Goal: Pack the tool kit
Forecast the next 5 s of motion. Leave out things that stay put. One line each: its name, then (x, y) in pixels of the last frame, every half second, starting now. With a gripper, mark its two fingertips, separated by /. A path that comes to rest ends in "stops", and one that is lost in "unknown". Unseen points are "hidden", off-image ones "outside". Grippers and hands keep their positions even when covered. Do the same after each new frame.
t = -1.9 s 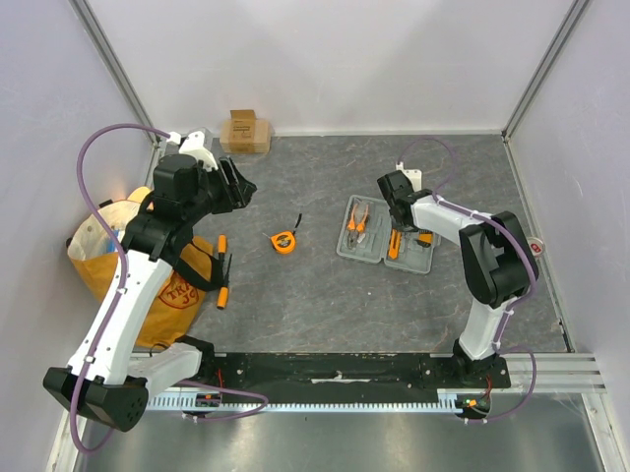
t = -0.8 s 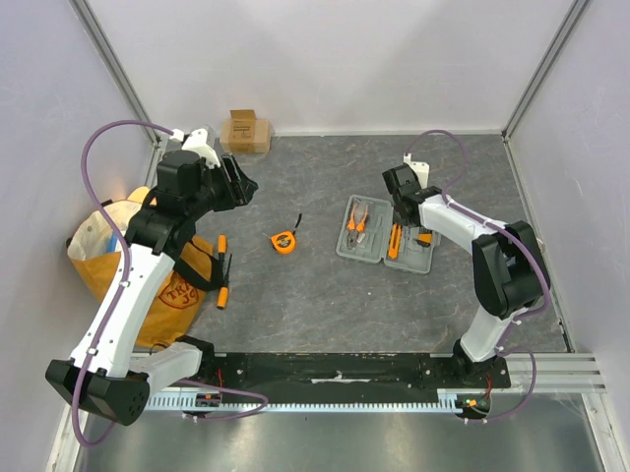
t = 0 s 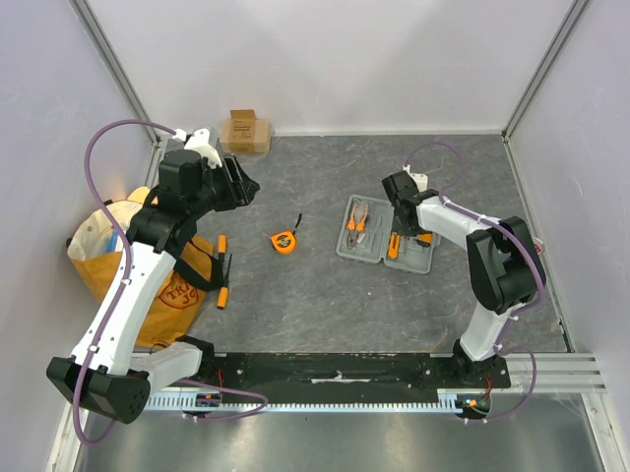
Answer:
orange-handled screwdriver: (224, 284) (224, 284) (224, 284) (224, 284) (224, 284) (224, 284) (224, 284) (224, 284) (224, 286) (226, 291) (241, 291)
robot's left gripper: (240, 188)/(258, 185) (240, 188)/(258, 185) (240, 188)/(258, 185) (241, 188)/(260, 185) (236, 209)/(260, 204) (228, 267)/(241, 265) (227, 275)/(235, 274) (220, 270)/(232, 268) (223, 277)/(236, 275) (227, 281)/(239, 277) (242, 280)/(242, 280)
robot's right gripper: (407, 234)/(407, 234) (407, 234)/(407, 234) (407, 232)/(407, 232) (408, 205)/(409, 206) (378, 201)/(391, 203) (363, 211)/(375, 212) (367, 217)/(378, 218) (368, 219)/(378, 219) (370, 221)/(380, 221) stops

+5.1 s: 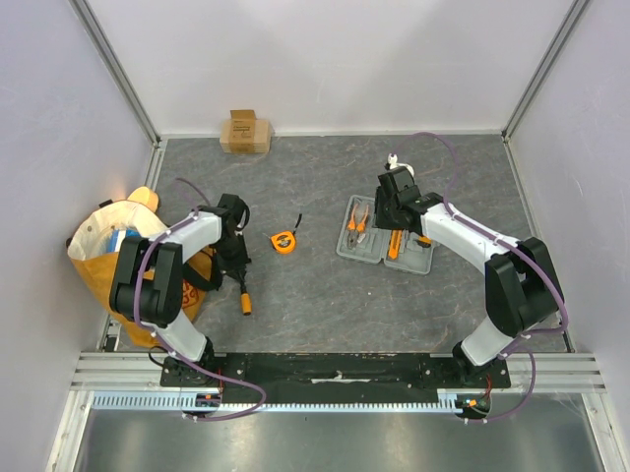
orange-handled screwdriver: (243, 291) (253, 281) (259, 282) (267, 282) (267, 282) (267, 282) (279, 272) (304, 237) (363, 225) (377, 234) (377, 234)
orange tape measure: (283, 242) (283, 242) (283, 242) hidden (283, 242) (284, 242) (292, 238) (301, 230) stops
robot's left gripper: (243, 279)/(243, 279) (242, 272)/(258, 269) (258, 283)/(260, 282) (293, 256)/(293, 256) (259, 278)/(279, 279) (266, 289)/(270, 289) (276, 278)/(280, 278) (300, 245)/(304, 245) (360, 231)/(363, 231) (376, 241)/(379, 241) (375, 239)/(377, 239)
robot's right gripper: (375, 222)/(384, 223) (376, 222)/(385, 222) (377, 223)/(385, 224) (389, 213)/(398, 214) (395, 214)/(405, 216) (395, 214)/(404, 216) (396, 214)/(406, 216) (403, 212)/(413, 214) (419, 208)/(430, 211) (431, 212)/(442, 215) (432, 216)/(443, 219)

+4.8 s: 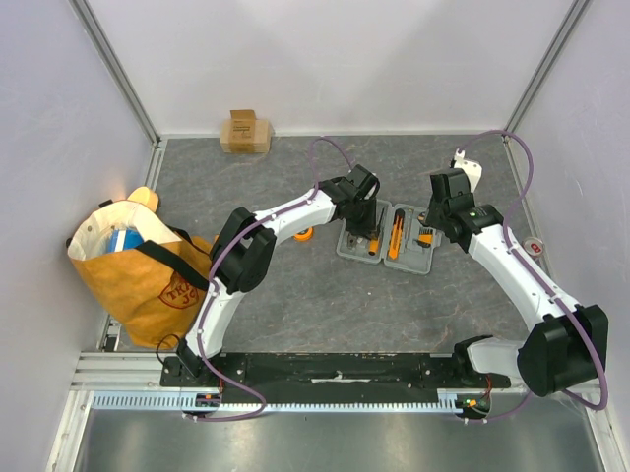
robot's left gripper: (374, 238)/(376, 238) (379, 241)/(379, 241) (373, 240)/(382, 240) (379, 243)/(384, 242) (376, 245)/(379, 245) (376, 247)/(379, 246) (377, 247)/(379, 247) (376, 246)/(378, 245) (347, 213)/(358, 210) (228, 231)/(250, 225) (207, 243)/(231, 239)
robot's right gripper: (432, 216)/(443, 219) (429, 217)/(440, 220) (401, 211)/(403, 211) (387, 209)/(387, 209) (385, 214)/(385, 214) (385, 214)/(385, 214) (386, 214)/(386, 214) (386, 213)/(386, 213) (393, 174)/(397, 175) (397, 198)/(404, 201) (400, 197)/(407, 200)

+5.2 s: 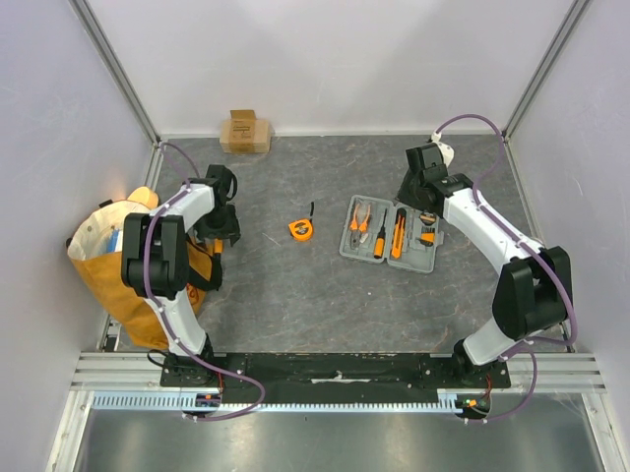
orange-handled screwdriver: (217, 258) (223, 259) (231, 257) (262, 234) (347, 203) (367, 220) (374, 226) stops
robot's left gripper: (207, 248)/(230, 244) (221, 250)/(231, 248) (230, 251)/(236, 249) (259, 227)/(265, 226) (359, 198)/(364, 199) (378, 215)/(383, 216) (377, 216)/(382, 217) (374, 213)/(385, 214) (375, 218)/(378, 218) (370, 239)/(372, 239) (369, 250)/(371, 250)
robot's right gripper: (401, 197)/(408, 200) (401, 196)/(407, 199) (401, 196)/(407, 199) (404, 195)/(411, 198) (411, 197)/(418, 200) (416, 201)/(423, 205) (416, 204)/(423, 207) (416, 204)/(422, 208) (406, 208)/(413, 211) (377, 213)/(382, 214) (376, 219)/(378, 219)

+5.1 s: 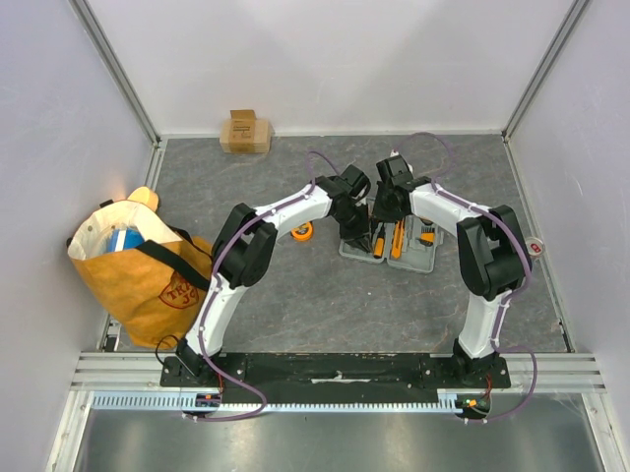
robot's left gripper: (370, 251)/(371, 251) (371, 254)/(371, 254) (373, 255)/(373, 255) (373, 256)/(373, 256) (370, 253)/(373, 252) (339, 211)/(344, 209) (255, 201)/(262, 197) (239, 217)/(245, 212) (236, 217)/(241, 212) (241, 221)/(246, 217) (244, 224)/(248, 220)
robot's right gripper: (376, 219)/(377, 219) (376, 219)/(377, 219) (377, 220)/(377, 220) (376, 221)/(376, 221) (380, 217)/(381, 218) (374, 185)/(386, 187) (301, 224)/(328, 216) (290, 231)/(315, 222) (290, 228)/(310, 222) (290, 235)/(312, 225) (294, 234)/(311, 226)

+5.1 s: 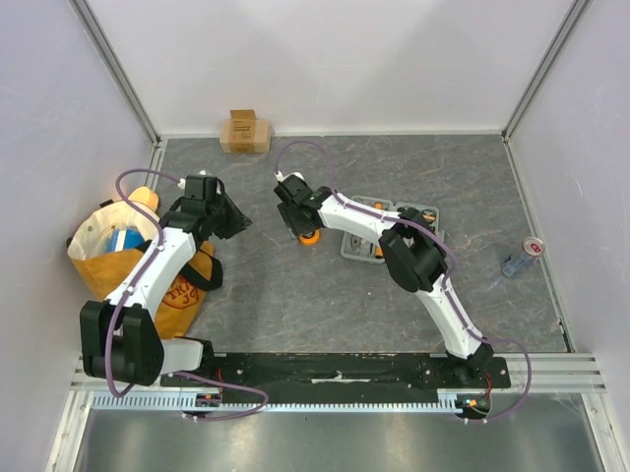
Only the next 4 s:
orange tape measure: (308, 234) (345, 222) (404, 247) (420, 256) stops
robot's left gripper: (245, 225)/(249, 221) (249, 227)/(252, 224) (255, 233)/(259, 231) (258, 236)/(261, 234) (258, 237)/(261, 234) (259, 238)/(262, 236) (260, 238)/(262, 236) (260, 239)/(262, 237) (265, 240)/(268, 238)
robot's right gripper: (299, 233)/(315, 225) (335, 219)/(354, 212) (397, 242)/(417, 240) (411, 250)/(432, 250) (411, 250)/(431, 251) (409, 246)/(435, 247) (412, 254)/(424, 254) (412, 256)/(420, 257) (412, 252)/(419, 254)

